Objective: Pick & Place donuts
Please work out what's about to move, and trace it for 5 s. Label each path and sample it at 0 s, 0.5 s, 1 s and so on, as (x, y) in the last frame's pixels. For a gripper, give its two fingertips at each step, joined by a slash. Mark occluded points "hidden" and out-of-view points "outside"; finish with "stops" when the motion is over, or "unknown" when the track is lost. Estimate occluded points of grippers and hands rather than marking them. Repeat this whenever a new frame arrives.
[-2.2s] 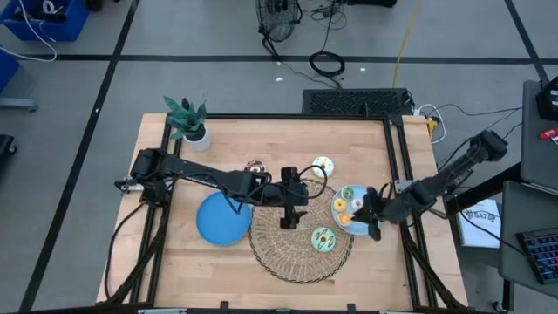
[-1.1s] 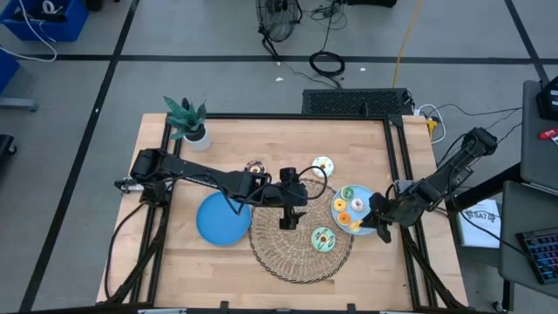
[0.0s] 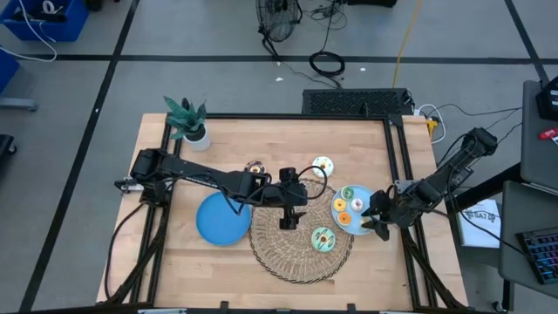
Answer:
robot's left gripper: (306, 186)/(306, 211) (307, 186)/(307, 211) (304, 183)/(302, 210) (267, 166)/(268, 189) (249, 166)/(250, 189) (234, 167)/(236, 188) stops
robot's right gripper: (361, 224)/(362, 214) (353, 213)/(353, 202) (361, 189)/(364, 175) (360, 169)/(366, 158) (336, 155)/(339, 145) (330, 158)/(333, 150) (327, 162)/(330, 155) (323, 175)/(329, 159) stops

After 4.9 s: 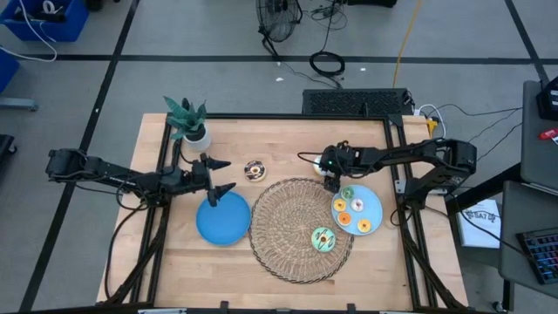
white sprinkled donut: (323, 166) (323, 166) (323, 166) (322, 166) (322, 166) (322, 166) (322, 166) (318, 168) (307, 173) (299, 189) (295, 194)
robot's right gripper: (324, 176)/(329, 162) (324, 175)/(330, 160) (327, 176)/(331, 161) (325, 174)/(330, 159) (323, 176)/(328, 161) (323, 173)/(327, 159) (323, 172)/(326, 162) (321, 174)/(324, 164) (314, 177)/(315, 166) (307, 196)/(306, 184) (300, 204)/(299, 191)

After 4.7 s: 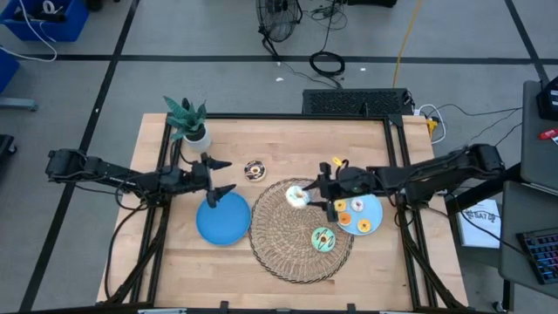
white sprinkled donut: (297, 197) (294, 192) (292, 189) (293, 189) (293, 189) (293, 189) (293, 189) (292, 188) (287, 186) (274, 188) (237, 202)
robot's left gripper: (234, 164)/(237, 185) (236, 167)/(237, 184) (273, 179)/(277, 202) (286, 178)/(291, 200) (287, 179)/(291, 201) (288, 182)/(291, 205) (288, 179)/(292, 201) (288, 184)/(291, 196) (288, 183)/(290, 195) (271, 183)/(273, 194) (231, 197)/(235, 207)
robot's right gripper: (304, 202)/(303, 190) (298, 203)/(297, 190) (297, 194)/(297, 182) (297, 194)/(297, 182) (297, 194)/(297, 182) (297, 194)/(297, 182) (297, 194)/(297, 182) (297, 194)/(297, 182) (298, 193)/(300, 176) (313, 202)/(313, 180) (320, 201)/(321, 179)

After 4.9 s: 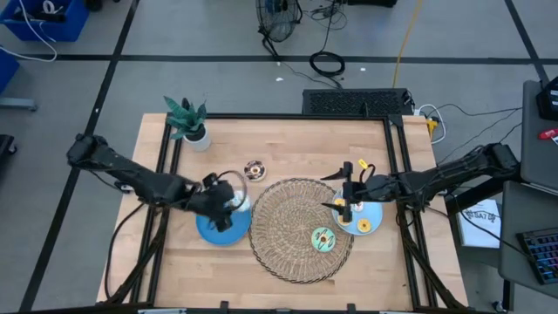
white sprinkled donut: (239, 201) (227, 206) (221, 208) (221, 208) (223, 212) (226, 215) (227, 216) (227, 216) (227, 216) hidden hidden
robot's left gripper: (235, 197)/(239, 207) (218, 201)/(223, 210) (215, 212)/(219, 220) (213, 211)/(221, 220) (217, 213)/(225, 228) (226, 210)/(223, 232) (213, 185)/(212, 209) (215, 205)/(204, 227) (231, 206)/(230, 226) (258, 217)/(256, 240) (252, 218)/(251, 224)
robot's right gripper: (320, 202)/(321, 179) (320, 201)/(322, 178) (320, 201)/(322, 178) (320, 201)/(322, 178) (320, 201)/(322, 179) (320, 201)/(322, 179) (323, 215)/(319, 192) (332, 230)/(321, 209) (327, 222)/(319, 199) stops

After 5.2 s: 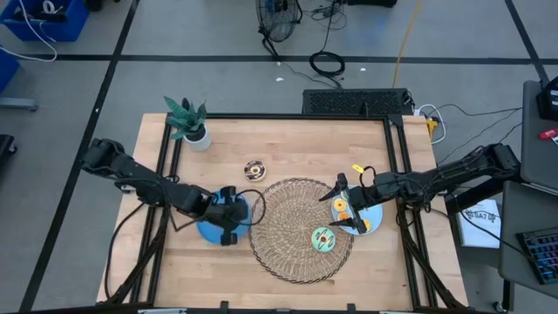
white sprinkled donut: hidden hidden (224, 214) (218, 207) (215, 203) stops
robot's left gripper: (246, 219)/(246, 220) (242, 229)/(242, 229) (233, 224)/(233, 224) (222, 218)/(222, 218) (224, 217)/(224, 217) (243, 194)/(243, 195) (226, 183)/(226, 183) (217, 185)/(217, 185) stops
robot's right gripper: (327, 223)/(319, 201) (328, 224)/(320, 201) (328, 224)/(319, 201) (328, 224)/(320, 201) (328, 224)/(320, 201) (328, 224)/(319, 201) (327, 223)/(319, 201) (329, 225)/(320, 203) (336, 240)/(328, 217) (334, 250)/(331, 228) (333, 250)/(331, 229)

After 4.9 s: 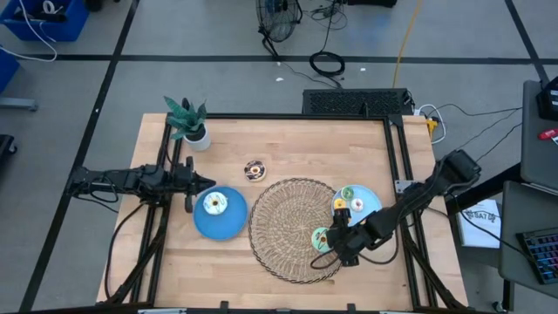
mint-frosted donut with orange base: (323, 239) (321, 241) (318, 237) (303, 242) (279, 228) (259, 221) (239, 215) (227, 211) stops
robot's right gripper: (334, 250)/(331, 229) (328, 251)/(326, 230) (325, 245)/(324, 228) (312, 249)/(309, 233) (287, 235)/(285, 218) (260, 220)/(258, 202) (246, 225)/(242, 209) (242, 217)/(239, 201) (244, 218)/(241, 203) (284, 217)/(280, 201) (315, 196)/(317, 181)

